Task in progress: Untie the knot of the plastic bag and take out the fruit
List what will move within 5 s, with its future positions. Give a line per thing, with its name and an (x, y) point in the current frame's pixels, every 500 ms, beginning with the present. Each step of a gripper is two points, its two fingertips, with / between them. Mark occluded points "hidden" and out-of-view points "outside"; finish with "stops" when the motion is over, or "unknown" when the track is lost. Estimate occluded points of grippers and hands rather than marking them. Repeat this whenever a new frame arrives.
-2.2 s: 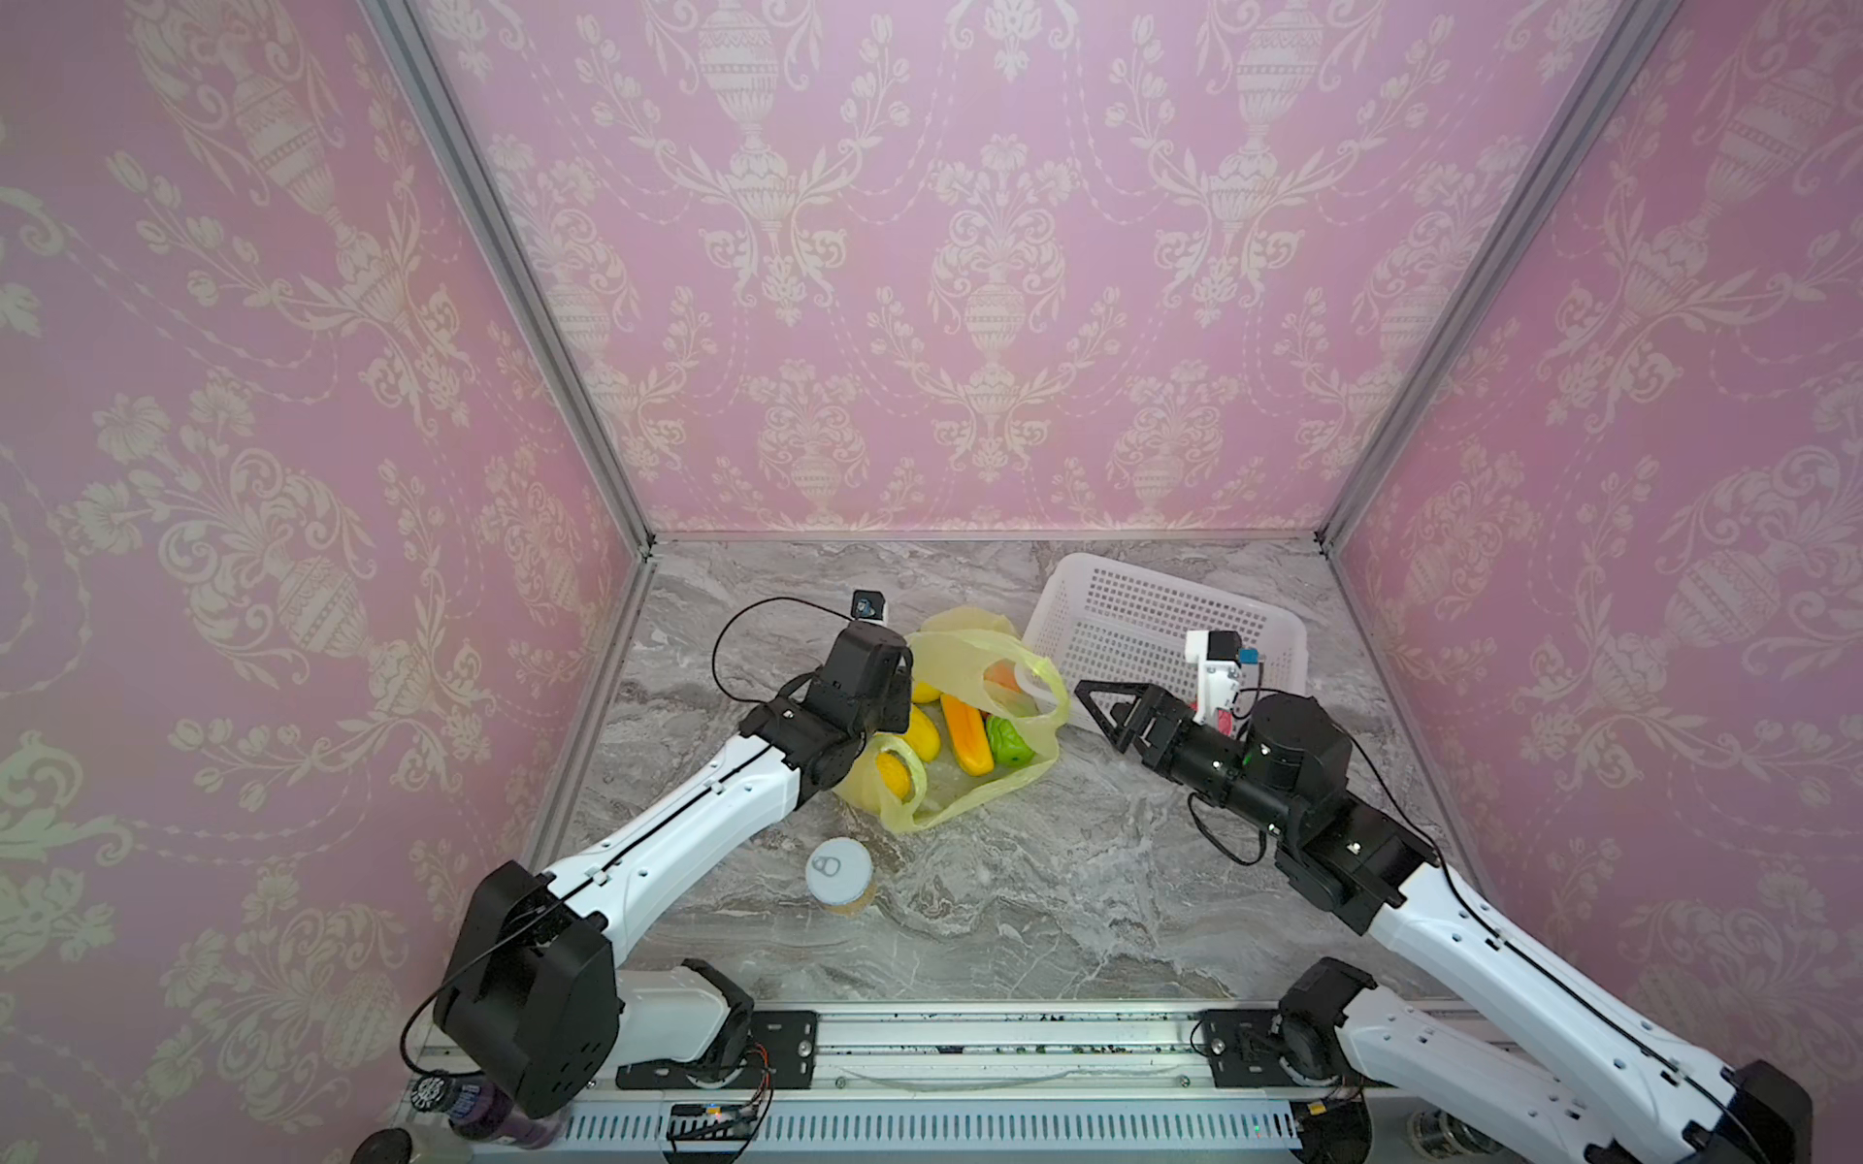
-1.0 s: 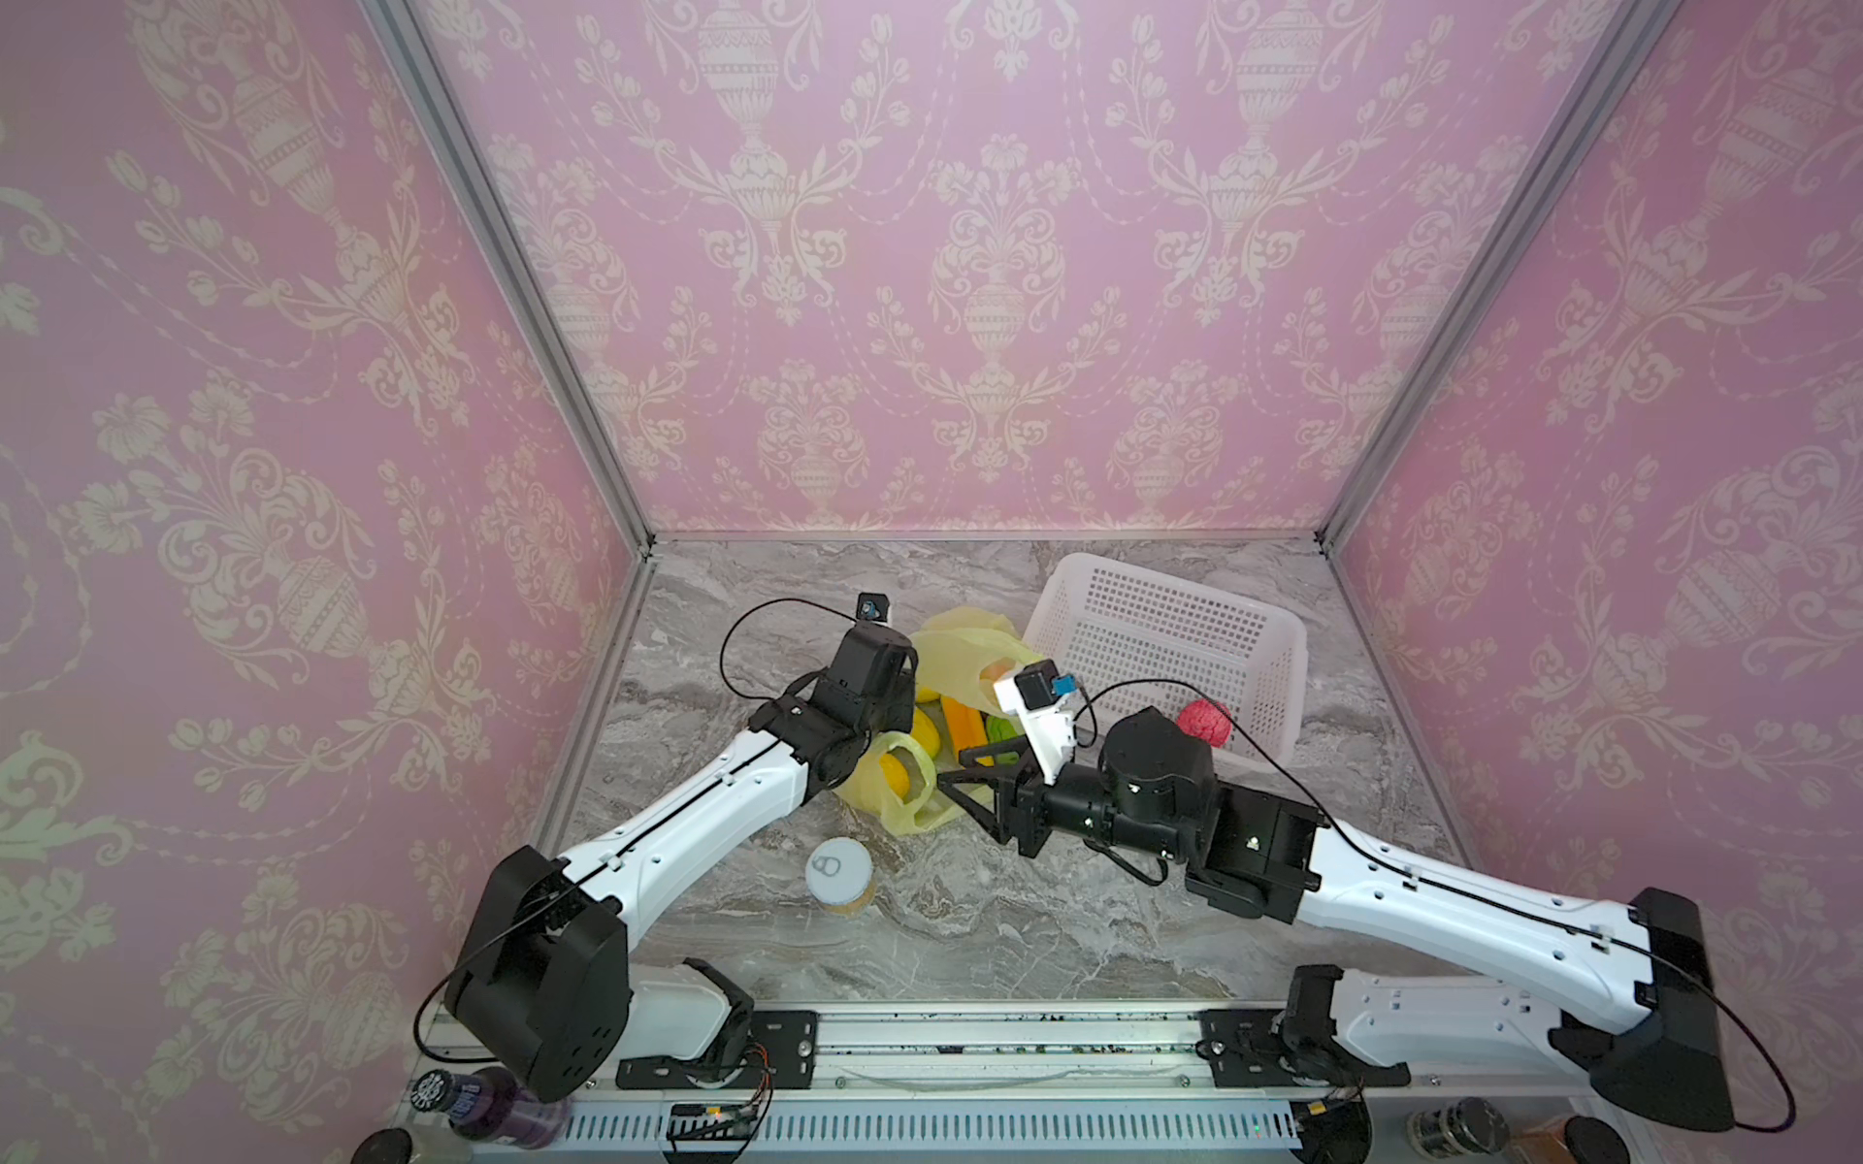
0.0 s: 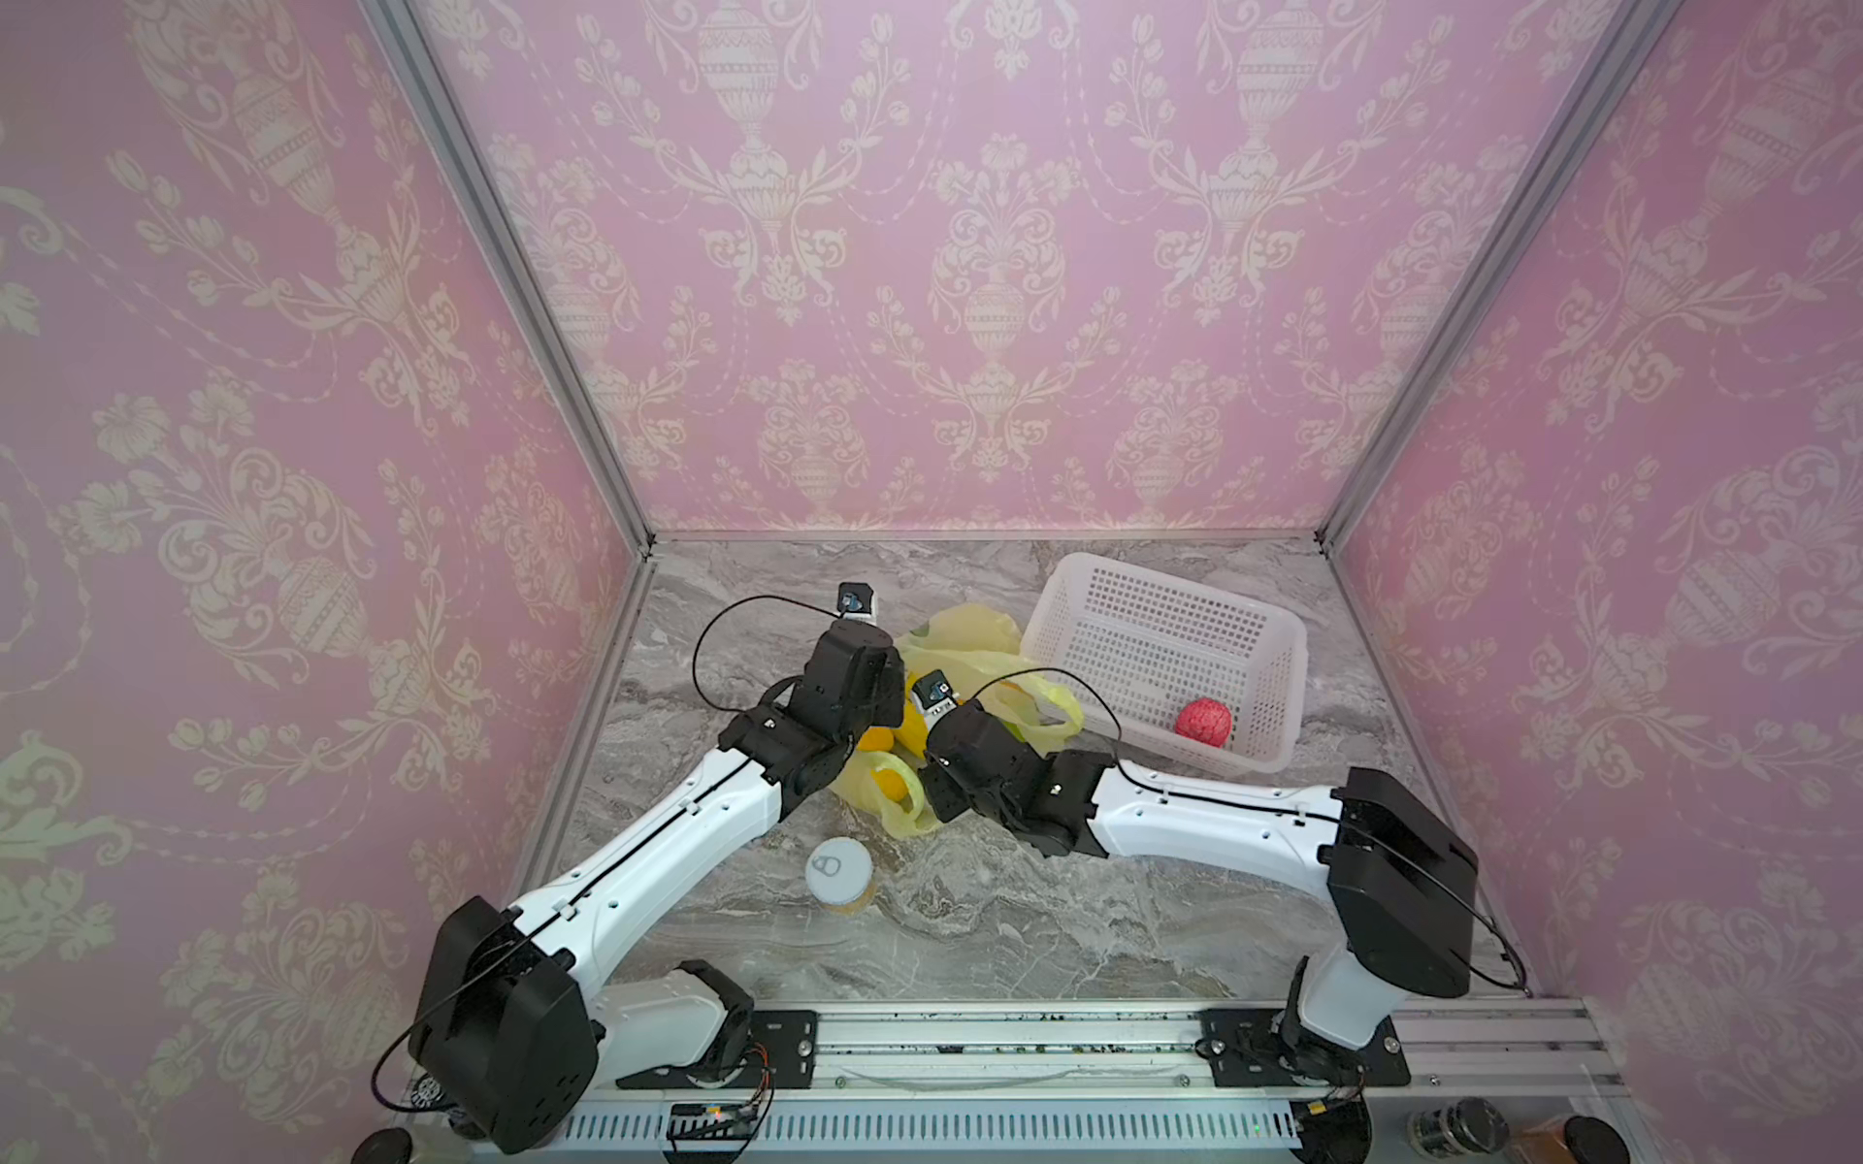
long orange fruit: hidden hidden hidden hidden hidden (1211, 646) (1224, 657) (1234, 666) hidden (1243, 669) hidden
robot's right gripper: (925, 754)/(938, 746) (937, 759)/(974, 738) (941, 754)/(982, 730) (958, 747)/(977, 736) (983, 754)/(1004, 742) (1150, 691)/(1175, 688) (1207, 686)/(1228, 694) (1208, 680)/(1227, 689) (1196, 664)/(1240, 689) (1213, 663)/(1271, 703) (1191, 653)/(1246, 690)

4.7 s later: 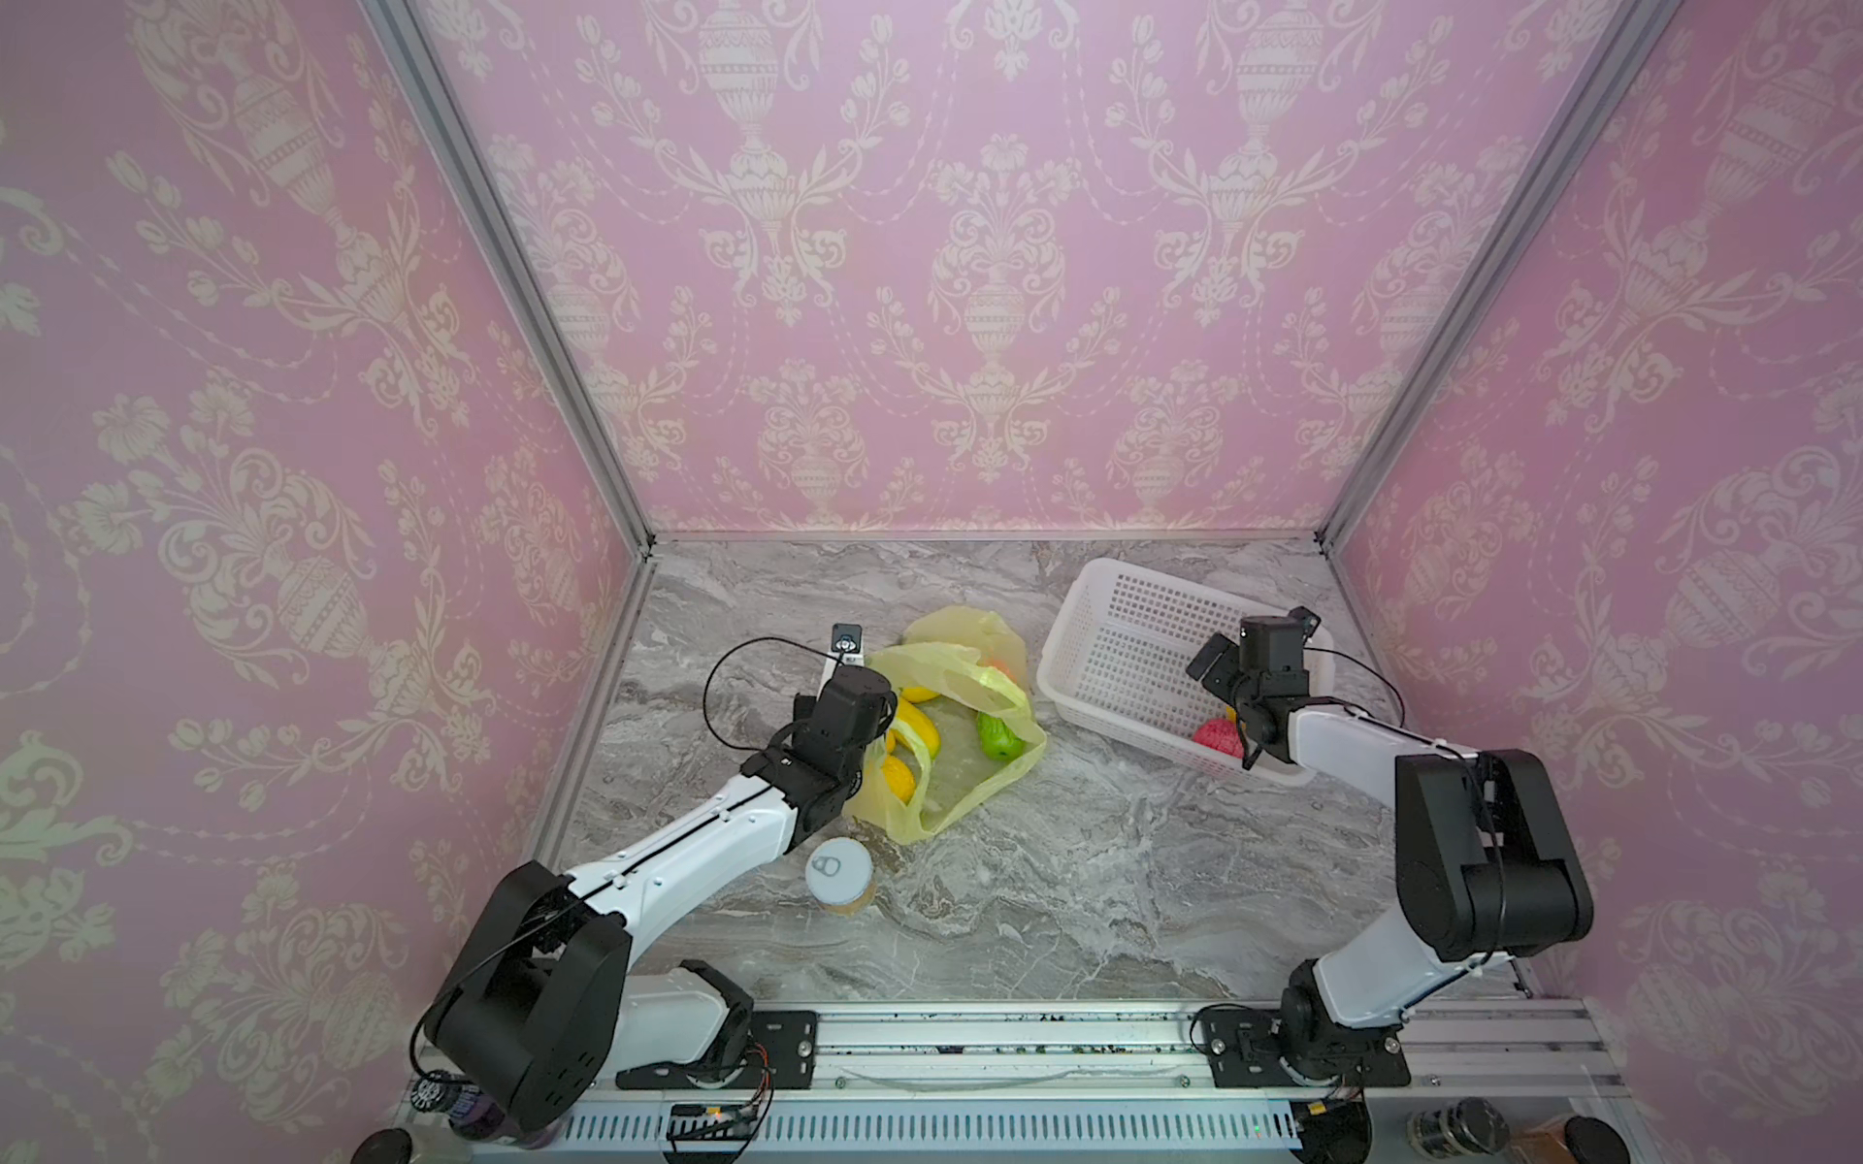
robot's right gripper: (1207, 652)/(1265, 690) (1156, 631)/(1215, 662) (1063, 678)/(1115, 673) (951, 678)/(980, 666) (919, 672)/(947, 656) (930, 664)/(950, 653) (957, 728)/(979, 700) (935, 799)/(951, 766) (907, 770)/(934, 729) (905, 733)/(932, 700) (917, 725)/(926, 714)

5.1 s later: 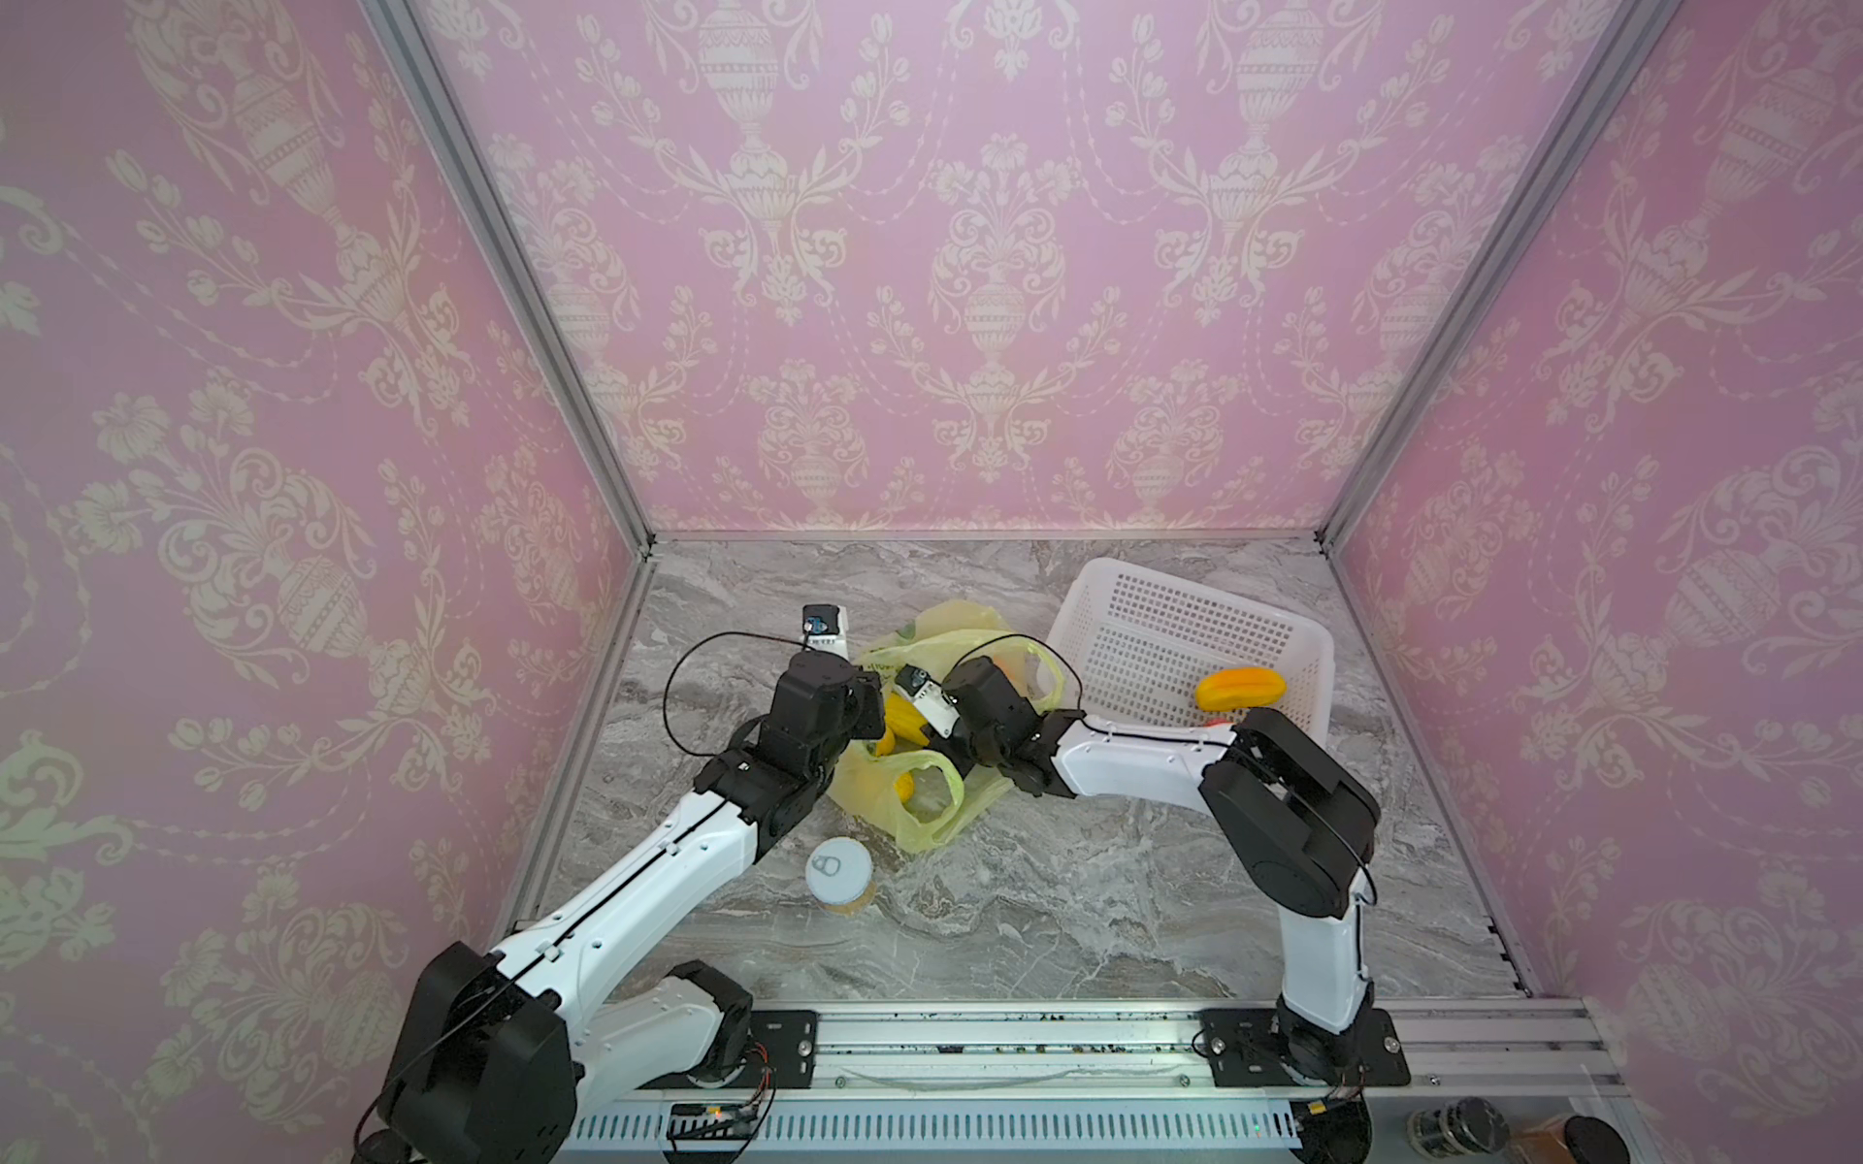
long yellow fruit: (905, 719) (903, 716) (900, 714) (928, 709) (1021, 704) (1124, 642) (1132, 628) (1103, 639) (1094, 650) stops
robot's right gripper: (923, 730)/(931, 720) (909, 728)/(931, 702) (913, 730)/(927, 712) (944, 733)/(957, 716) (1028, 750)/(1042, 729) (1138, 663)/(1158, 658) (1129, 659)/(1147, 659) (1100, 668)/(1117, 668) (1085, 666)/(1128, 667) (1122, 659)/(1173, 653) (1038, 751)/(1073, 705)

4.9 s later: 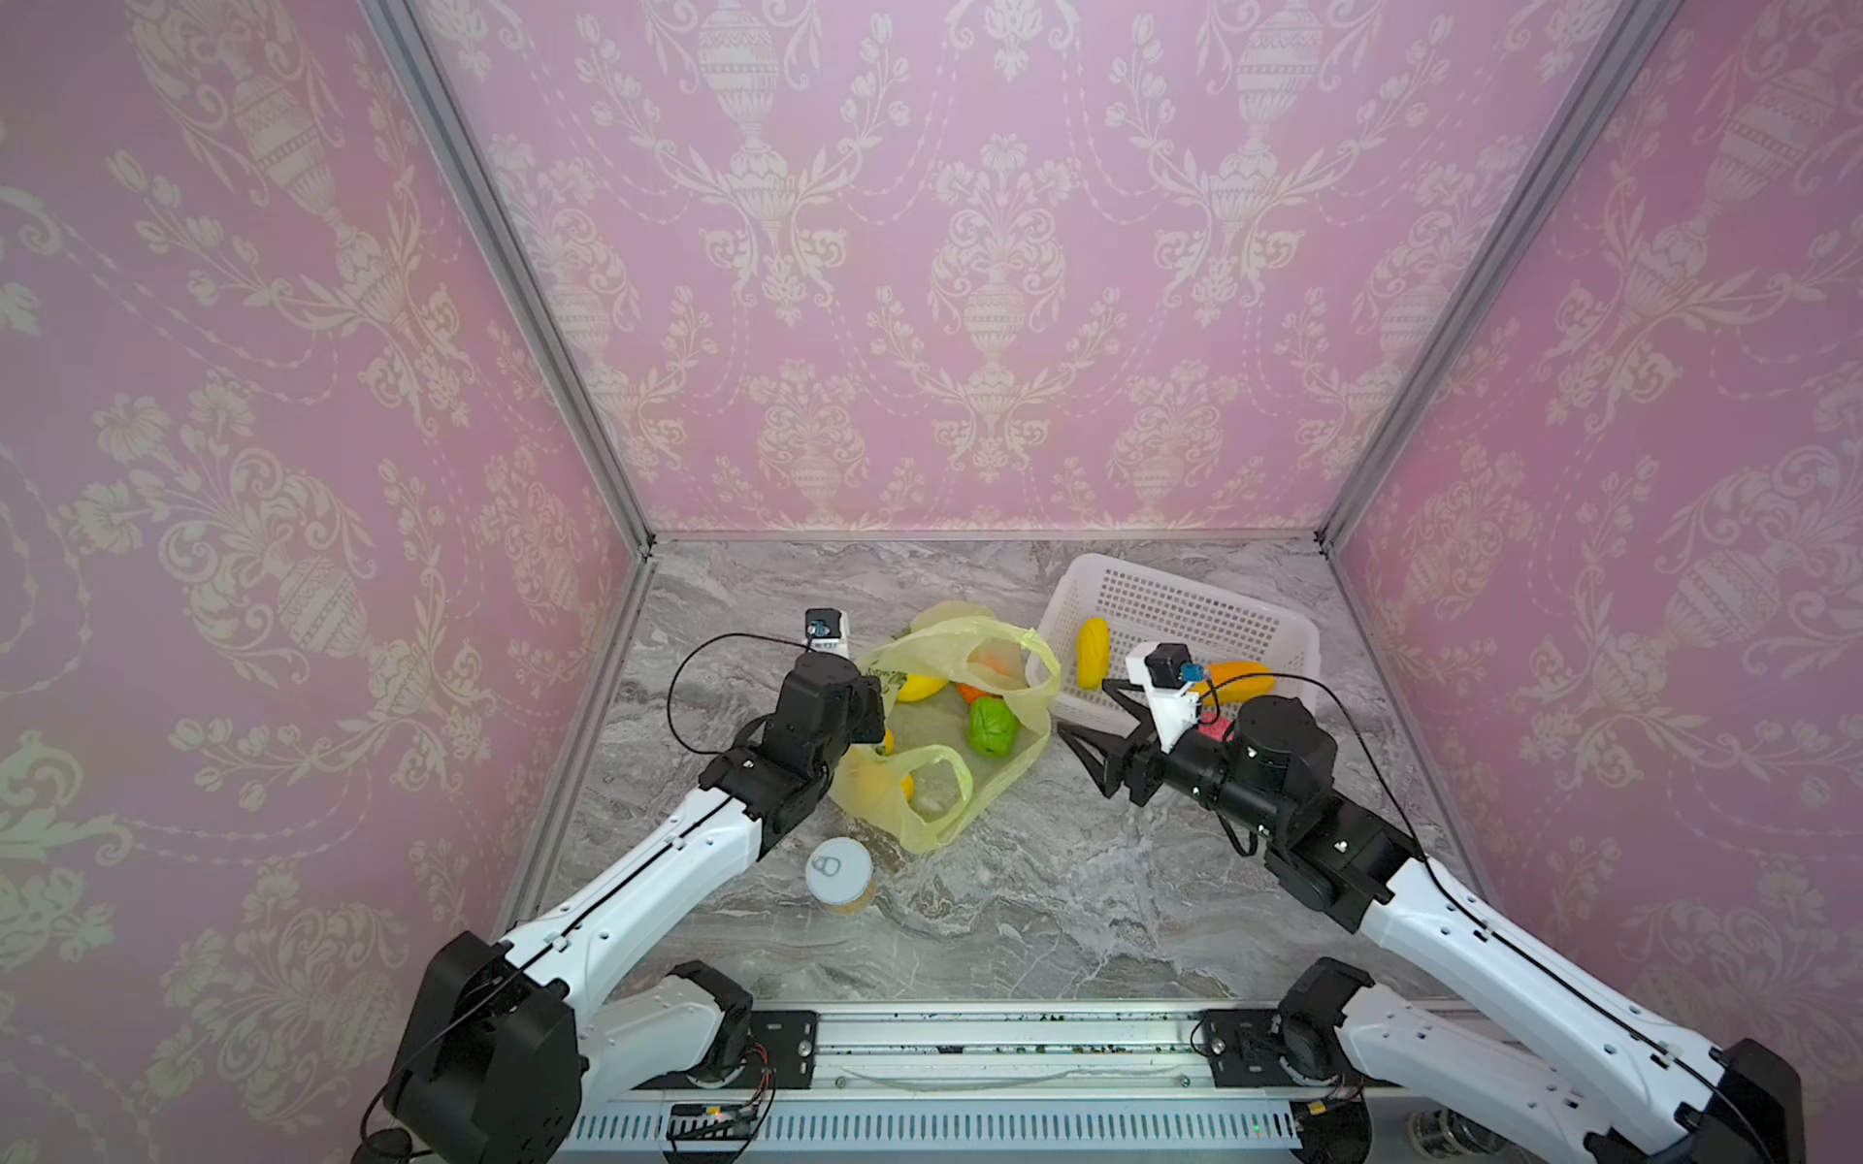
round yellow lemon: (897, 786) (897, 786) (897, 786) hidden hidden hidden hidden hidden (964, 748) hidden hidden
robot's right gripper: (1059, 726)/(1100, 686) (987, 771)/(1005, 739) (937, 767)/(946, 751) (882, 768)/(899, 735) (863, 778)/(890, 726) (871, 821)/(894, 762) (864, 810)/(890, 752) (888, 793)/(905, 755) (946, 777)/(968, 734) (1086, 659)/(1129, 639) (1131, 643)/(1172, 644)

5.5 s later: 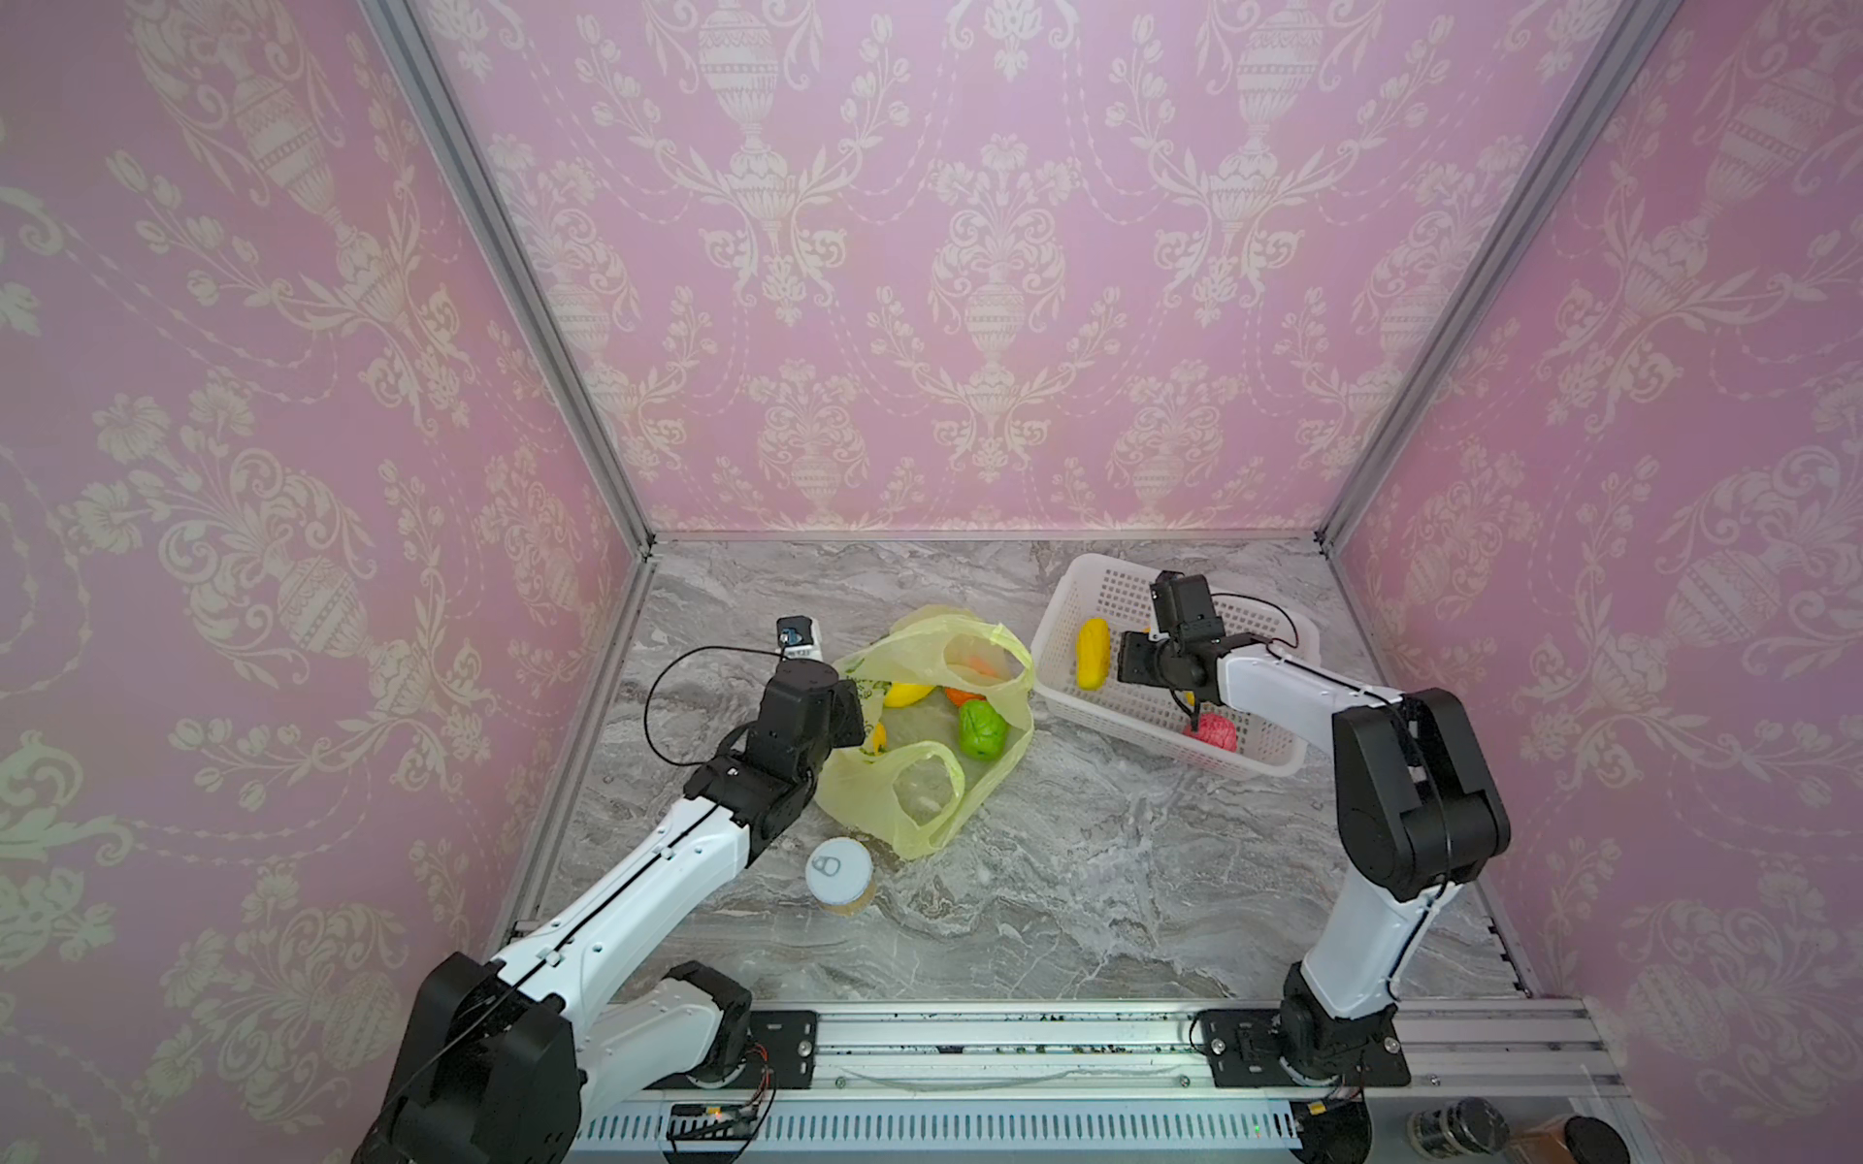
robot's right gripper: (1121, 657)/(1160, 661) (1117, 653)/(1160, 657) (1104, 657)/(1165, 665) (1112, 638)/(1172, 636) (1010, 753)/(1037, 711) (946, 766)/(958, 741) (936, 736)/(952, 710) (959, 735)/(986, 690) (975, 726)/(988, 705) (979, 756)/(1008, 705) (979, 760)/(1006, 712)

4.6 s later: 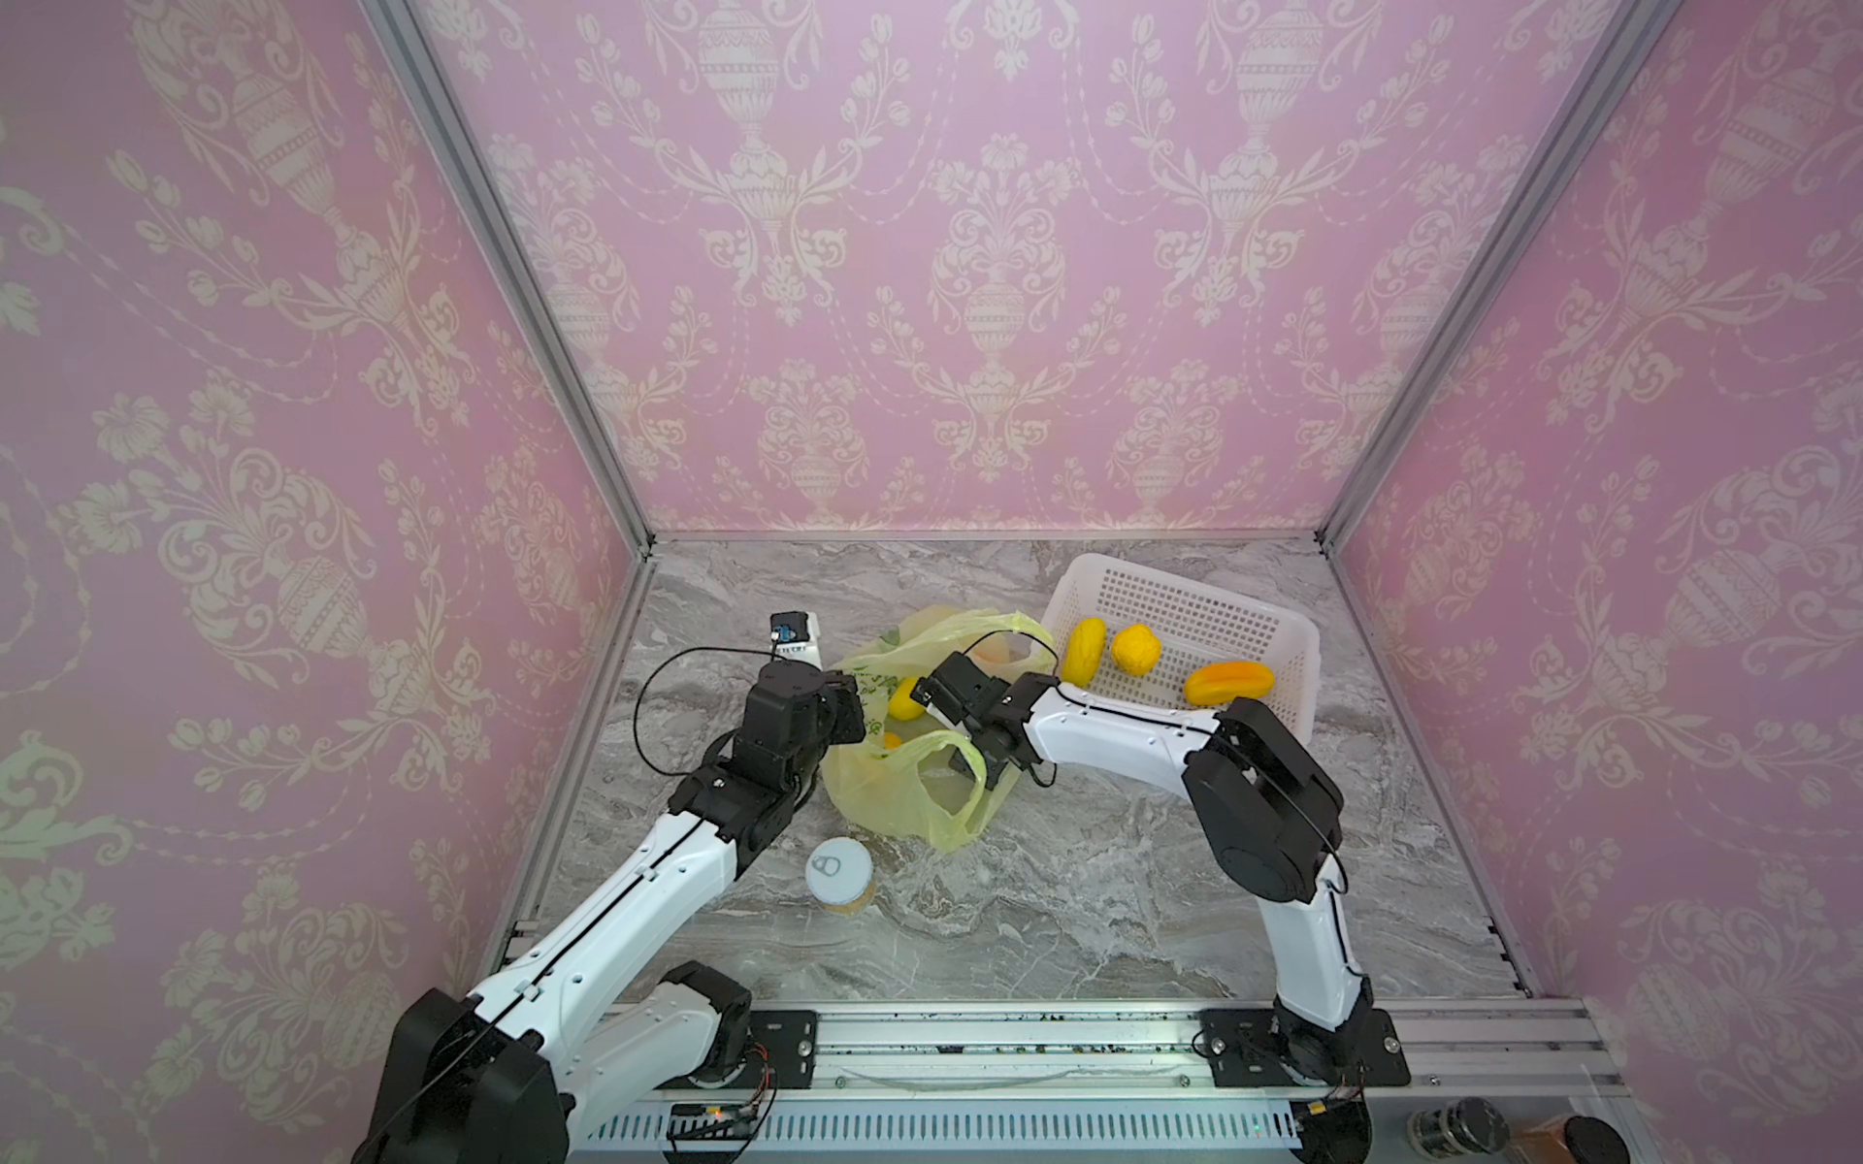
round green fruit: hidden hidden hidden (1013, 716) (1155, 646) (1211, 647) (1197, 655) (1184, 663) (1179, 666) hidden (1179, 666)
robot's right gripper: (980, 759)/(1008, 708) (975, 758)/(1000, 714) (975, 753)/(991, 727) (986, 748)/(1004, 719) (1130, 650)/(1159, 642) (1198, 655)/(1222, 668) (1172, 651)/(1195, 664) (1158, 652)/(1205, 679) (1180, 634)/(1229, 650) (1038, 716)/(1069, 687) (942, 765)/(958, 735)

